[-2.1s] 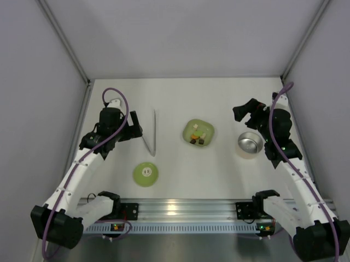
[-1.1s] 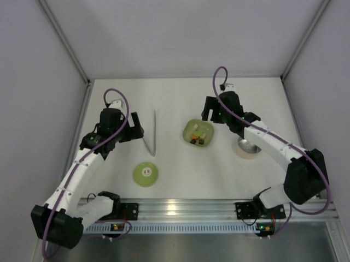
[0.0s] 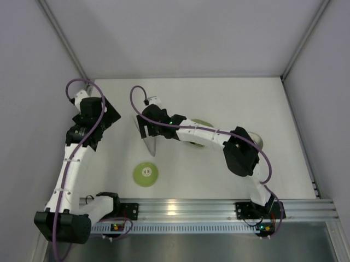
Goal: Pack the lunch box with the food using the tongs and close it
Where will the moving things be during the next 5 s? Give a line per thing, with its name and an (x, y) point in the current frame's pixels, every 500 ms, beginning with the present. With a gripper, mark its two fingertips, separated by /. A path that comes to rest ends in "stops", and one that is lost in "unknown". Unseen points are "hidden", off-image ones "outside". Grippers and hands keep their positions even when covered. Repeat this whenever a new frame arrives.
metal tongs: (149, 135) (149, 135) (149, 135) (149, 135) (151, 134) (152, 133) (152, 134) (157, 134) (162, 127) (179, 122) (199, 125)
robot's left gripper: (97, 126)/(114, 114) (101, 128)/(118, 115) (102, 129)/(119, 116) (103, 129)/(119, 117) (104, 129)/(120, 117) (104, 129)/(121, 117) (104, 129)/(121, 117) (105, 130)/(121, 118) (105, 133)/(122, 122) (107, 136)/(125, 125) (112, 135)/(131, 127)
robot's right gripper: (142, 133)/(158, 128) (142, 143)/(157, 137) (143, 145)/(158, 140) (144, 143)/(158, 139) (148, 141)/(158, 138) (145, 141)/(159, 137) (148, 138)/(157, 136) (156, 141)/(163, 138) (157, 132)/(165, 129) (170, 127)/(178, 125) (195, 129)/(205, 127)

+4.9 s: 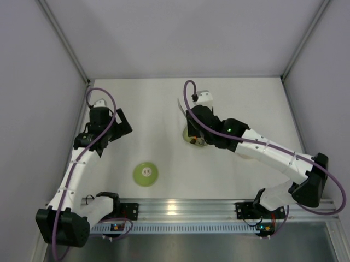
metal tongs: (197, 123) (207, 133) (206, 138) (202, 139) (203, 138) (210, 133) (240, 144) (253, 153) (253, 156) (253, 156) (242, 149)
small beige food piece: hidden hidden hidden hidden hidden hidden (236, 125) (250, 134) (251, 138) (251, 140) hidden
robot's right gripper: (190, 126)/(201, 124) (202, 137)/(212, 136) (202, 143)/(212, 141) (199, 143)/(207, 142) (201, 142)/(204, 141) (207, 138)/(210, 137) (238, 148)/(242, 148) (250, 157)/(254, 158) (251, 160)/(255, 161) (249, 159)/(256, 162) (241, 152)/(249, 153)

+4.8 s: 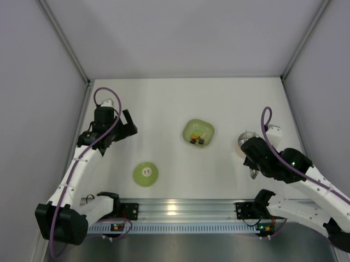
metal tongs: (252, 153) (225, 142) (205, 138) (204, 137) (205, 139) (205, 142) (205, 143) (212, 144) (231, 150) (251, 156) (254, 157)
green vegetable slice: (199, 133) (199, 133) hidden hidden hidden hidden hidden (206, 133) (227, 137) (248, 140) (247, 142)
robot's right gripper: (248, 157)/(256, 159) (221, 146)/(229, 146) (201, 142)/(209, 142) (199, 142)/(208, 141) (200, 143)/(209, 142) (202, 146)/(210, 144) (202, 146)/(208, 145) (205, 143)/(210, 142) (227, 143)/(233, 143) (249, 159)/(255, 161) (250, 159)/(257, 162)

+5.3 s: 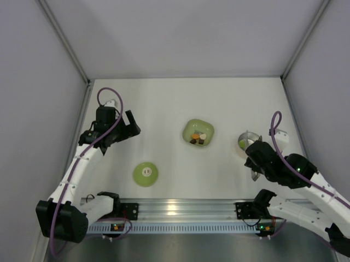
metal tongs: (254, 156) (242, 149) (220, 142) (209, 142) (209, 143) (210, 146) (208, 149) (208, 148) (207, 145) (209, 144) (210, 140)
green vegetable slice: (243, 144) (248, 136) hidden hidden hidden hidden (252, 136) (252, 136) hidden hidden hidden
white round food piece: (203, 136) (203, 136) (203, 136) (203, 136) (203, 136) (203, 136) (203, 136) (202, 136) (201, 135) hidden (203, 129)
robot's right gripper: (249, 158)/(259, 162) (241, 152)/(251, 154) (214, 146)/(222, 146) (206, 147)/(214, 147) (207, 148)/(215, 147) (208, 149)/(216, 149) (208, 151)/(215, 150) (207, 149)/(214, 149) (205, 149)/(212, 148) (208, 148)/(212, 147) (207, 143)/(211, 142)

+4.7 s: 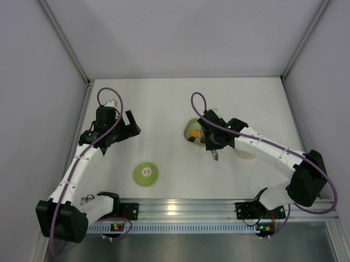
metal tongs: (209, 144) (211, 138) (221, 135) (245, 146) (252, 152) (253, 155) (248, 151) (228, 144) (216, 142) (213, 144) (212, 145)
white round food piece: (203, 132) (204, 128) (212, 124) (238, 131) hidden hidden hidden (247, 149) (247, 149) hidden hidden
robot's right gripper: (209, 147)/(212, 146) (208, 142)/(212, 141) (218, 137)/(222, 137) (247, 151)/(252, 152) (251, 158)/(256, 159) (251, 159)/(258, 160) (247, 154)/(255, 156) (221, 146)/(227, 146) (212, 145)/(218, 145) (210, 146)/(218, 146) (210, 148)/(217, 148)

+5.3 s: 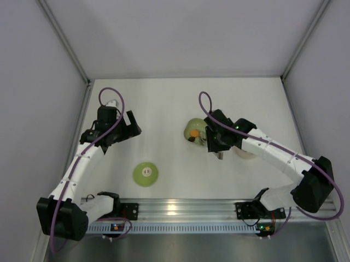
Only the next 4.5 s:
metal tongs: (211, 146) (212, 144) (216, 140) (234, 140) (252, 155) (253, 156) (248, 153) (226, 140) (205, 135) (201, 136)
dark sushi roll: (203, 140) (205, 136) (208, 131) (227, 127) (247, 140) hidden hidden (243, 148) stops
robot's right gripper: (210, 149)/(216, 149) (211, 149)/(216, 148) (212, 142)/(217, 141) (234, 144)/(239, 144) (250, 158)/(255, 159) (250, 159)/(257, 161) (248, 156)/(257, 159) (224, 142)/(231, 142) (200, 140)/(207, 140) (197, 139)/(204, 139)

